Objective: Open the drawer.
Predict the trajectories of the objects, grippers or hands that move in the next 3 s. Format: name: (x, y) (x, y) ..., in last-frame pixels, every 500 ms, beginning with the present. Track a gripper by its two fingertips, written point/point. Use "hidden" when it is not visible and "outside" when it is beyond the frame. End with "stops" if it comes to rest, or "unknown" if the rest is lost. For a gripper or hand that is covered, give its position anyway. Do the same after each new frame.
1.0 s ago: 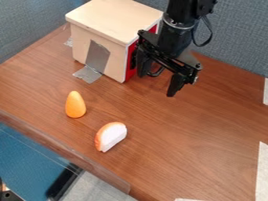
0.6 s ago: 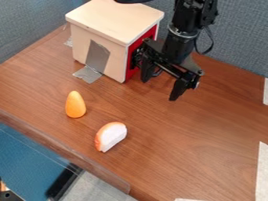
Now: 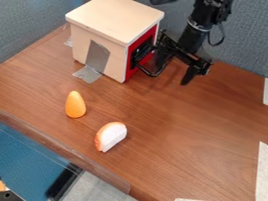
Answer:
wooden drawer with red front: (121, 44) (121, 44) (121, 44) (121, 44) (121, 44) (138, 51) (151, 57)
black robot gripper: (157, 68)/(183, 84) (156, 61)/(177, 76) (156, 60)/(173, 73) (158, 68)/(165, 74) (159, 70)/(164, 75) (180, 74)/(185, 78) (198, 77)/(204, 81)

